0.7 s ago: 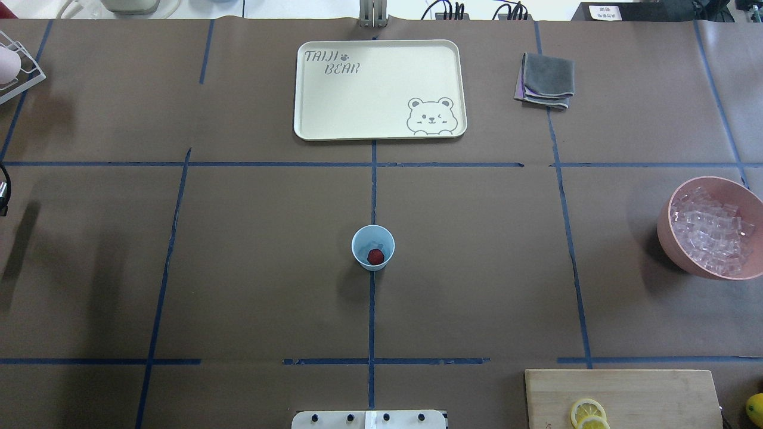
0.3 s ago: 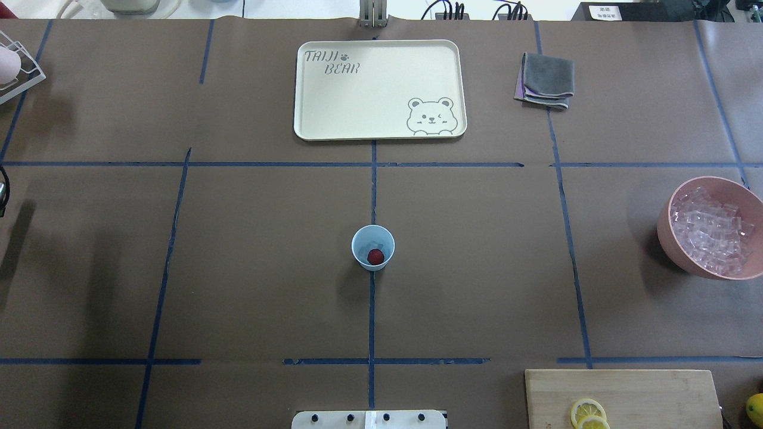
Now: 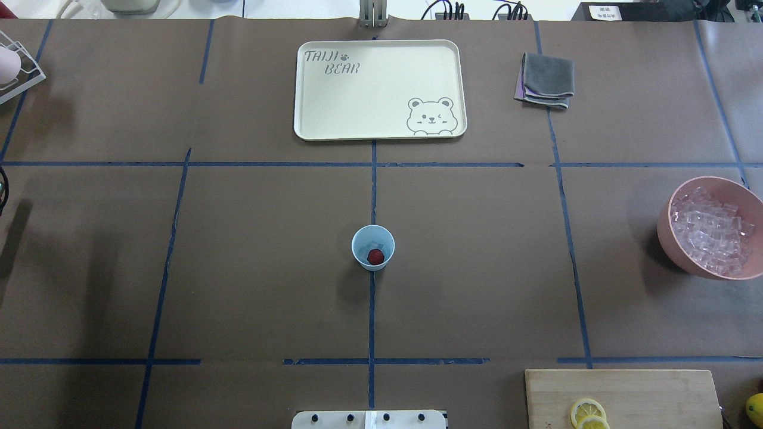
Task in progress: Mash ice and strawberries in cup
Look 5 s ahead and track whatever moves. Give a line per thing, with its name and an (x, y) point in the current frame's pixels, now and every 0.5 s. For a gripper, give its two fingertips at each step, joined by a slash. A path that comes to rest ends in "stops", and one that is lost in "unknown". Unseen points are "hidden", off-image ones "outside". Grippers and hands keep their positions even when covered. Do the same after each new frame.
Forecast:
robot's left gripper: outside/(7, 216) outside/(14, 217) outside/(22, 219) outside/(18, 222) outside outside outside outside stops

